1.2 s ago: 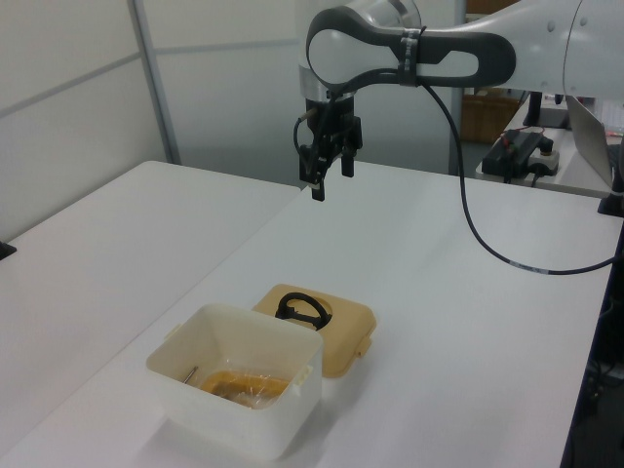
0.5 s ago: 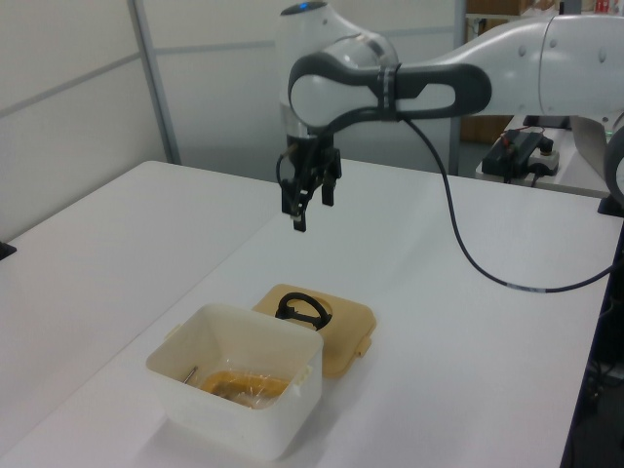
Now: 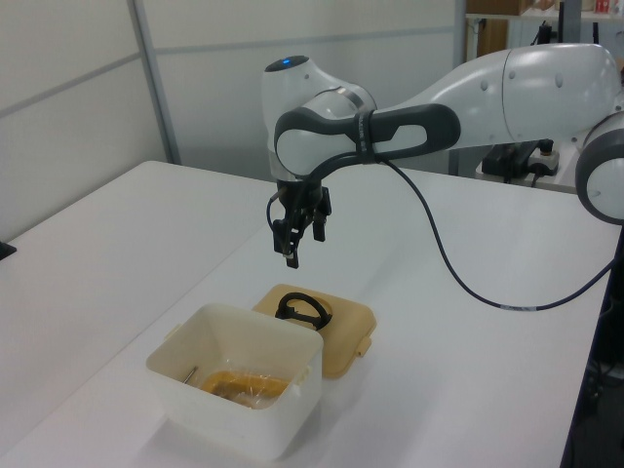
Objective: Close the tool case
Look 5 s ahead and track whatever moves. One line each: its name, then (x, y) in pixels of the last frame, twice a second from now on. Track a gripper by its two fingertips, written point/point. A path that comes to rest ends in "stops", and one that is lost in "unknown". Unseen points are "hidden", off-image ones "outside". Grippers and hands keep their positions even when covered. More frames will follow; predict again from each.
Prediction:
tan tool case lid with black handle: (306, 329) (306, 329) (306, 329) (306, 329) (306, 329) (306, 311) (311, 265) (296, 272) (269, 297) (252, 327) (246, 344)
gripper: (320, 241)/(295, 266) (316, 273)/(293, 300) (318, 289)/(295, 316) (315, 301)/(302, 317) (308, 302)/(303, 308) (306, 284)/(303, 287) (313, 236)/(309, 239) (296, 242)/(293, 245) (270, 267)/(266, 270) (254, 292)/(250, 296) (247, 308)/(243, 311)

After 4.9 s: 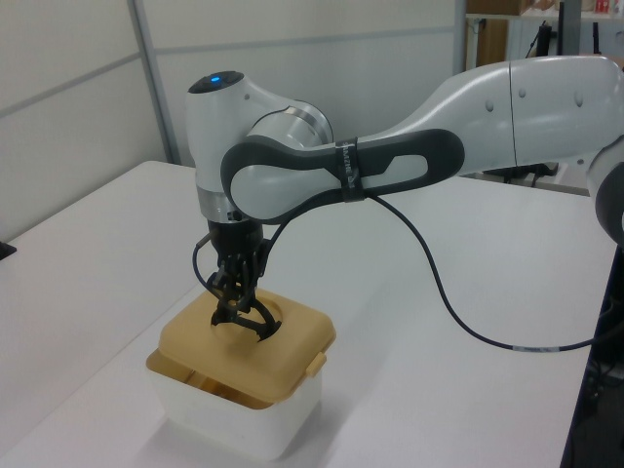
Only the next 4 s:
gripper: (249, 305)/(245, 309) (245, 319)/(241, 323) (252, 314)/(231, 336) (266, 292)/(233, 326) (305, 242)/(272, 274) (351, 194)/(319, 219) (380, 173)/(348, 194) (383, 170)/(352, 191) (391, 166)/(359, 186)

